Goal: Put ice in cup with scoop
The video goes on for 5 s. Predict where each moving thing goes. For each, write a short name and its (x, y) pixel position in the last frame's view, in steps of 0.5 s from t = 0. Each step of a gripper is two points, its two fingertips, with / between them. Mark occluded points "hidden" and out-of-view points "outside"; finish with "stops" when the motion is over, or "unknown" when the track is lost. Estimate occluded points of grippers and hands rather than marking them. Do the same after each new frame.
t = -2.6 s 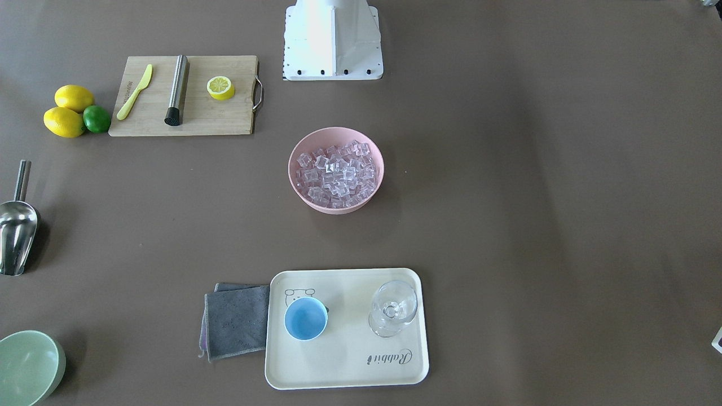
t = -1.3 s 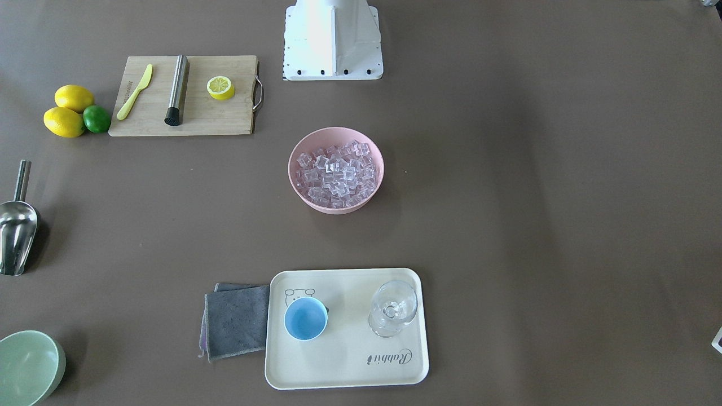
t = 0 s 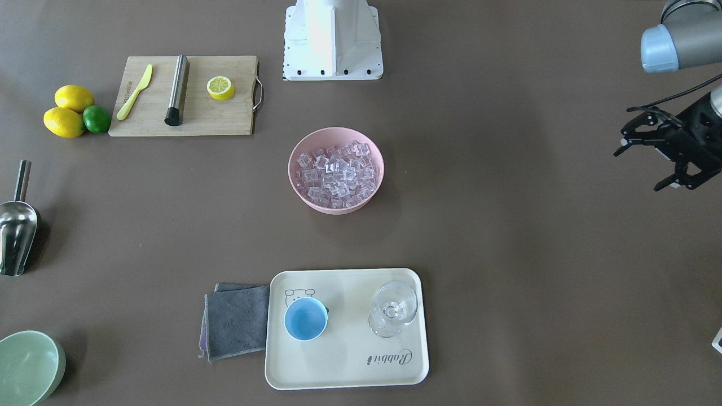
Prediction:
metal ice scoop: (16, 228) (16, 228) (16, 228) (16, 228) (16, 228) (16, 228) (22, 219) (31, 207) (52, 190) (81, 169) (118, 150)
left gripper: outside outside (33, 173)/(1, 170) (40, 176)/(4, 175) (37, 176)/(9, 175) (32, 177)/(15, 175) (30, 167)/(17, 165) (30, 152)/(17, 152) (34, 137)/(22, 140) (40, 122)/(29, 129) (59, 109)/(50, 119)
right gripper: (616, 155)/(655, 189) (543, 150)/(570, 186) (475, 146)/(490, 184) (433, 149)/(440, 188) (409, 155)/(416, 194) (389, 161)/(398, 200) (382, 165)/(393, 203) (380, 168)/(393, 206) (381, 170)/(393, 207) (384, 171)/(395, 207) (390, 171)/(398, 207)

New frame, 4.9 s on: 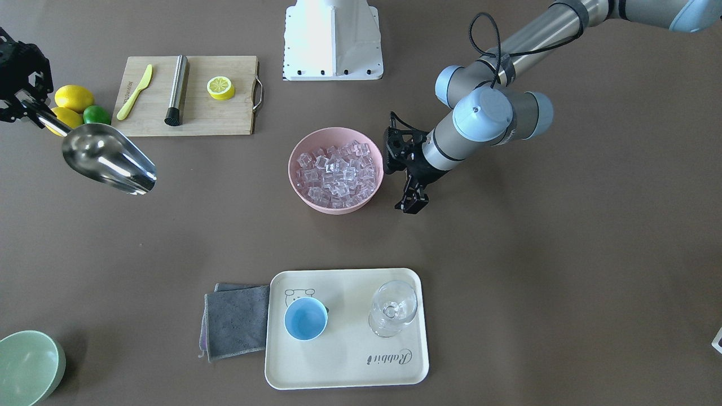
metal ice scoop: (103, 153) (164, 140) (222, 131) (254, 140) (262, 139) (275, 147) (287, 154) (295, 157) (302, 161) (309, 164) (311, 163)
portion of clear ice cubes: (324, 175) (324, 175) (324, 175) (324, 175) (324, 175) (325, 175) (326, 176) (331, 177) (337, 178) (342, 179) (344, 178)
left gripper: (44, 111)/(35, 121) (106, 103)/(98, 113) (166, 99)/(159, 109) (203, 107)/(196, 116) (222, 110)/(215, 118) (239, 116)/(232, 123) (256, 121)/(249, 128) (266, 126)/(259, 133) (275, 130)/(268, 137) (283, 134)/(276, 141) (280, 138)/(274, 145)
right gripper: (387, 171)/(396, 208) (398, 171)/(404, 207) (410, 170)/(413, 206) (423, 167)/(423, 203) (423, 166)/(423, 203) (404, 164)/(407, 201) (385, 162)/(390, 199) stops

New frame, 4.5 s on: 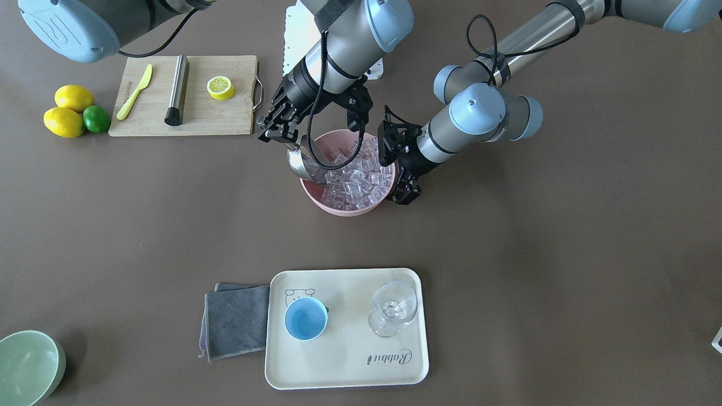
metal ice scoop: (309, 164) (311, 163) (313, 164) (316, 165) (318, 167) (321, 167) (323, 163) (323, 159) (322, 152) (316, 156) (310, 162)
portion of clear ice cubes: (342, 179) (344, 178) (347, 178) (349, 178) (351, 178) (353, 178) (351, 172) (347, 165) (341, 158) (334, 163) (327, 170)
left gripper: (283, 134)/(276, 141) (281, 138)/(274, 144) (279, 140)/(273, 147) (278, 142)/(272, 149) (277, 143)/(272, 151) (276, 148)/(271, 156) (275, 147)/(270, 155) (272, 144)/(268, 152) (266, 138)/(263, 146) (260, 139)/(257, 148) (254, 143)/(250, 152)
right gripper: (382, 162)/(388, 198) (382, 162)/(388, 198) (382, 162)/(388, 198) (382, 162)/(388, 198) (382, 162)/(388, 198) (382, 162)/(388, 198) (388, 163)/(392, 198) (396, 164)/(398, 198) (406, 164)/(407, 197) (410, 163)/(411, 197) (412, 161)/(414, 197)

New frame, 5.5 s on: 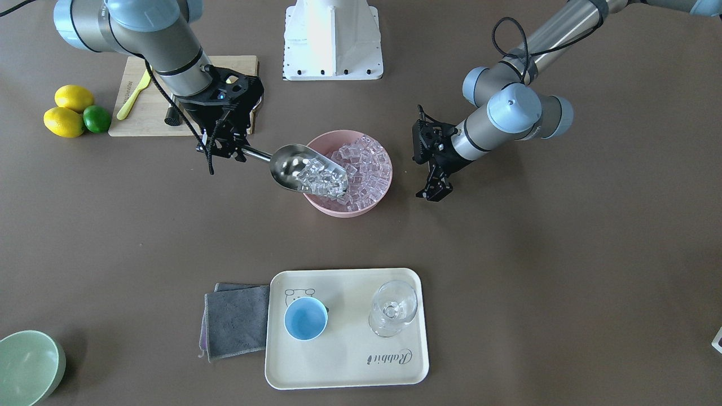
metal ice scoop: (303, 169) (283, 201) (263, 233) (245, 263) (251, 274) (257, 281) (263, 282) (267, 278) stops
portion of clear ice cubes: (320, 177) (298, 211) (276, 245) (257, 276) (263, 287) (270, 294) (276, 296) (277, 291) (283, 293) (295, 306) (308, 319)
left gripper: (248, 147)/(244, 156) (233, 169)/(227, 177) (218, 191)/(210, 198) (205, 212)/(196, 219) (210, 223)/(201, 230) (217, 231)/(207, 238) (225, 235)/(216, 242) (231, 240)/(222, 246) (237, 244)/(228, 251) (239, 248)/(230, 255) (242, 253)/(233, 259)
right gripper: (415, 160)/(417, 196) (420, 156)/(422, 194) (425, 152)/(427, 191) (432, 147)/(436, 187) (462, 129)/(476, 172) (494, 121)/(517, 165) (542, 121)/(569, 165) (639, 125)/(662, 168) (702, 127)/(721, 169) outside outside

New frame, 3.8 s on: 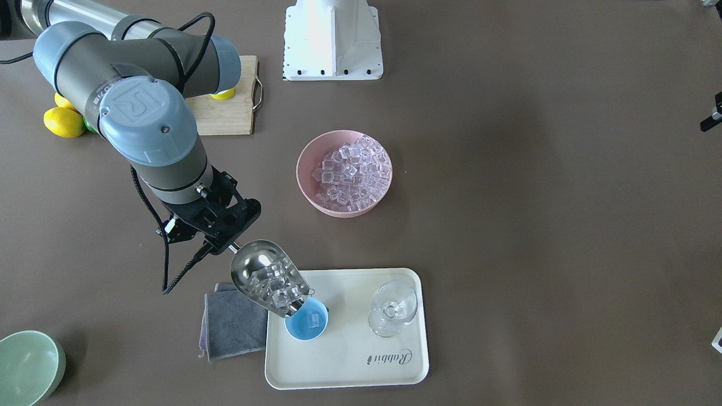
metal ice scoop: (269, 275) (269, 276) (269, 277) (263, 272) (243, 259) (207, 241) (110, 228) (14, 214) hidden hidden hidden
portion of clear ice cubes: (279, 289) (291, 302) (303, 314) (311, 323) stops
left gripper: (236, 242)/(227, 249) (238, 247)/(229, 254) (241, 251)/(232, 258) (236, 247)/(227, 254) (216, 227)/(207, 234) (170, 195)/(161, 202) (92, 172)/(85, 175) (15, 149)/(9, 149) outside outside outside

